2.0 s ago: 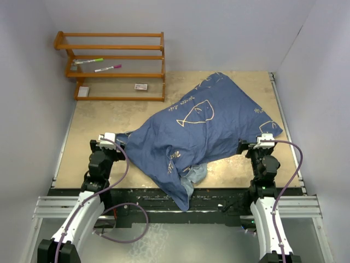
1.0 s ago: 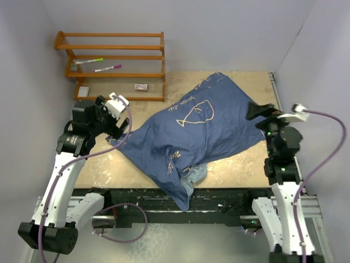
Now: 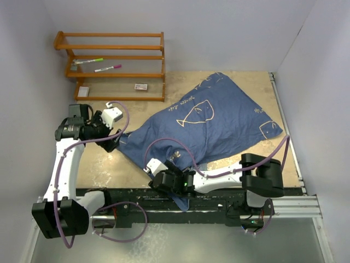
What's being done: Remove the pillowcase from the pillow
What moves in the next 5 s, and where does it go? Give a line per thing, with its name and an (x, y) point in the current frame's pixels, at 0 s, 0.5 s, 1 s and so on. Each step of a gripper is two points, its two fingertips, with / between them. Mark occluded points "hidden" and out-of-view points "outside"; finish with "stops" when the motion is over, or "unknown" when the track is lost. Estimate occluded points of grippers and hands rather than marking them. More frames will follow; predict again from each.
blue pillowcase: (198, 131) (203, 127) (205, 125) (201, 125) (200, 126) (195, 126) (184, 125) (171, 124) (166, 117) (160, 110) (142, 119)
robot's left gripper: (106, 132)/(119, 145) (111, 133)/(123, 149) (120, 136)/(129, 156) (138, 134)/(142, 146) (139, 123)/(139, 123) (131, 115)/(131, 115) (107, 109)/(107, 109) (99, 105)/(99, 105) (102, 110)/(103, 111) (111, 116)/(122, 127) (115, 109)/(126, 127)
robot's right gripper: (161, 186)/(171, 172) (162, 157)/(162, 157) (143, 135)/(143, 135) (126, 130)/(126, 130) (162, 118)/(177, 110) (175, 177)/(184, 159) (173, 171)/(178, 153) (168, 169)/(169, 152) (168, 148)/(168, 148) (156, 108)/(156, 108) (138, 107)/(138, 106)

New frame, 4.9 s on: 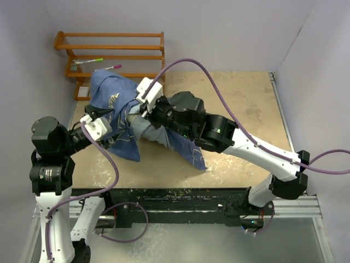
blue pillowcase: (142, 119) (141, 119) (141, 119) (143, 119) (142, 127) (141, 130) (149, 126) (156, 124) (161, 133) (166, 132) (171, 137)
cream pillow with bear print: (147, 118) (145, 118) (145, 118) (150, 119) (149, 127) (148, 130) (154, 123) (156, 121) (156, 122) (163, 118) (164, 119)
robot's left gripper: (114, 109)/(126, 127) (115, 123)/(128, 145) (113, 115)/(119, 122) (101, 96)/(101, 96) (91, 75)/(91, 75) (97, 52)/(115, 65) (76, 37)/(102, 51) (91, 63)/(108, 71) (103, 76)/(120, 80) (39, 69)/(64, 72) (104, 65)/(118, 90)
robot's right gripper: (139, 105)/(140, 105) (133, 107)/(134, 106) (132, 109)/(132, 108) (151, 104)/(151, 103) (149, 126)/(149, 125) (153, 124)/(153, 123) (177, 90)/(177, 90) (175, 102)/(175, 101) (173, 101)/(173, 100) (188, 95)/(188, 95) (177, 94)/(177, 93)

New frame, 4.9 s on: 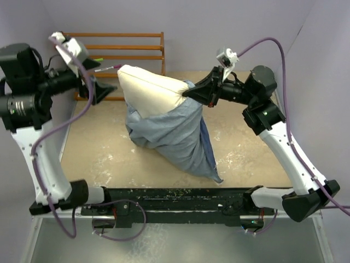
blue pillowcase: (172, 137) (165, 140) (161, 142) (159, 140) (154, 131) (150, 125) stops
cream pillow with bear print: (166, 118) (155, 126) (148, 130) (146, 131) (142, 122) (139, 115) stops
robot's left gripper: (99, 62)/(115, 84) (129, 76)/(139, 95) (145, 96)/(147, 121) (141, 115)/(141, 116) (137, 107)/(137, 109) (135, 97)/(136, 99) stops
robot's right gripper: (183, 92)/(183, 92) (159, 98)/(159, 97) (155, 103)/(155, 102) (161, 104)/(163, 97) (166, 116)/(169, 105) (174, 131)/(174, 131) (176, 130)/(185, 118) (164, 113)/(169, 102) (162, 104)/(163, 103) (178, 121)/(179, 120) (170, 109)/(173, 97)

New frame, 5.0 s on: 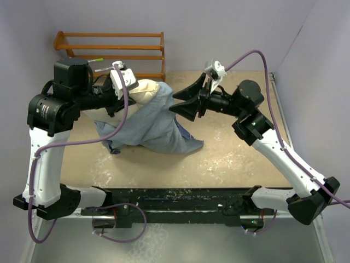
blue pillowcase: (150, 124) (150, 124) (148, 126) (140, 137) (148, 140) (152, 148) (153, 149) (158, 147) (165, 151) (168, 152) (170, 143)
cream pillow with bear print: (138, 115) (138, 115) (137, 114) (130, 109) (132, 106) (139, 117) (141, 120) (159, 109) (165, 110) (164, 109) (168, 92)
robot's left gripper: (135, 99)/(136, 100) (135, 99)/(135, 101) (134, 100)/(135, 101) (125, 87)/(126, 88) (121, 74)/(122, 75) (138, 91)/(139, 92) (143, 98)/(143, 99) (116, 73)/(135, 95) (119, 115)/(132, 133) (130, 129)/(138, 142) (136, 127)/(136, 127)
robot's right gripper: (169, 107)/(172, 96) (165, 110)/(170, 100) (169, 108)/(169, 108) (187, 132)/(187, 132) (192, 132)/(203, 130) (178, 89)/(190, 69) (150, 109)/(159, 93) (178, 95)/(178, 94) (189, 100)/(189, 100) (186, 97)/(186, 96) (187, 77)/(187, 77)

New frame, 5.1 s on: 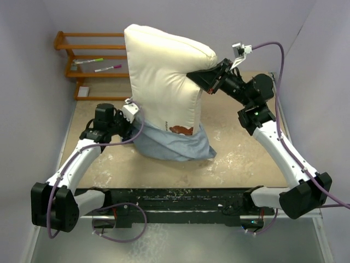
blue pillowcase: (171, 141) (173, 134) (169, 148) (144, 139) (138, 137) stops
cream pillow with bear print: (168, 88) (191, 69) (244, 50) (243, 72) (232, 80) (227, 94) (218, 111) (225, 123) stops
robot's left gripper: (133, 126)/(133, 126) (130, 126)/(130, 126) (124, 136)/(124, 136) (106, 96)/(114, 102) (109, 101)/(125, 114) (108, 102)/(125, 116) (107, 102)/(125, 115) (107, 104)/(126, 114) (112, 133)/(129, 141) (106, 136)/(125, 140) (105, 140)/(124, 143)
robot's right gripper: (189, 72)/(189, 72) (224, 47)/(224, 47) (266, 35)/(267, 35) (263, 51)/(264, 51) (237, 64)/(238, 64) (250, 74)/(258, 84) (251, 103)/(265, 119) (245, 121)/(259, 136) (264, 128)/(280, 143) (262, 132)/(281, 142) (250, 136)/(270, 141)

